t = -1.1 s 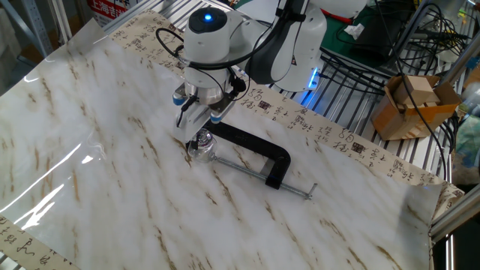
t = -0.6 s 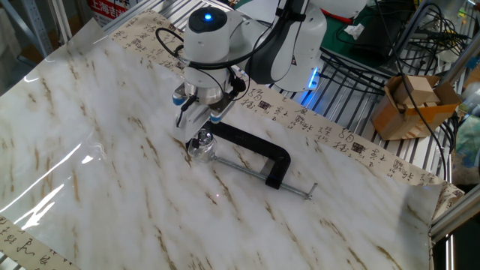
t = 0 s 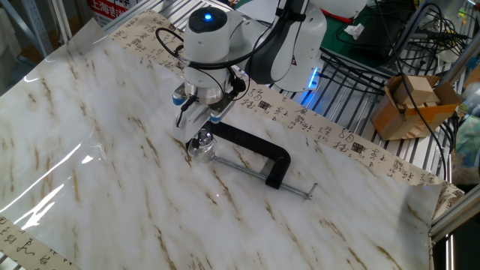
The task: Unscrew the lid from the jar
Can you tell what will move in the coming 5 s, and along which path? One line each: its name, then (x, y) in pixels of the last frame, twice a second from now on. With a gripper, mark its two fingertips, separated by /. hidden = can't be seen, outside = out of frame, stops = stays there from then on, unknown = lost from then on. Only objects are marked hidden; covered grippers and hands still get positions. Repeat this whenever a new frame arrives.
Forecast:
round silver lid: (203, 137) (205, 137) (207, 138) (208, 139) (210, 140) (211, 140) (212, 141) (213, 141) (214, 141) (214, 140) (208, 143)
small clear glass jar: (202, 148) (204, 148) (206, 149) (207, 150) (209, 150) stops
black C-clamp: (250, 155) (252, 156) (254, 156) (256, 156) (257, 156) stops
gripper: (207, 134)/(198, 145) (207, 133)/(199, 145) (208, 133)/(203, 146) (209, 134)/(208, 148) (210, 134)/(212, 149) (209, 135)/(215, 149) (208, 136)/(217, 149) stops

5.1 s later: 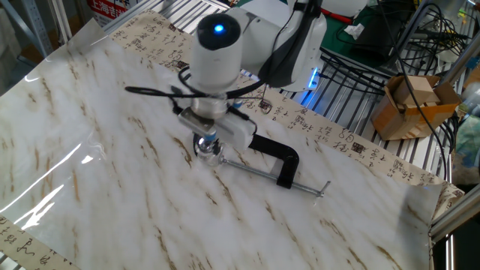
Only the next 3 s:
round silver lid: (206, 144) (195, 157) (191, 163) (187, 167) (186, 172) (193, 179) (196, 182)
gripper: (200, 140)/(215, 150) (187, 155)/(203, 165) (185, 159)/(201, 169) (185, 159)/(201, 169) (180, 156)/(207, 174) stops

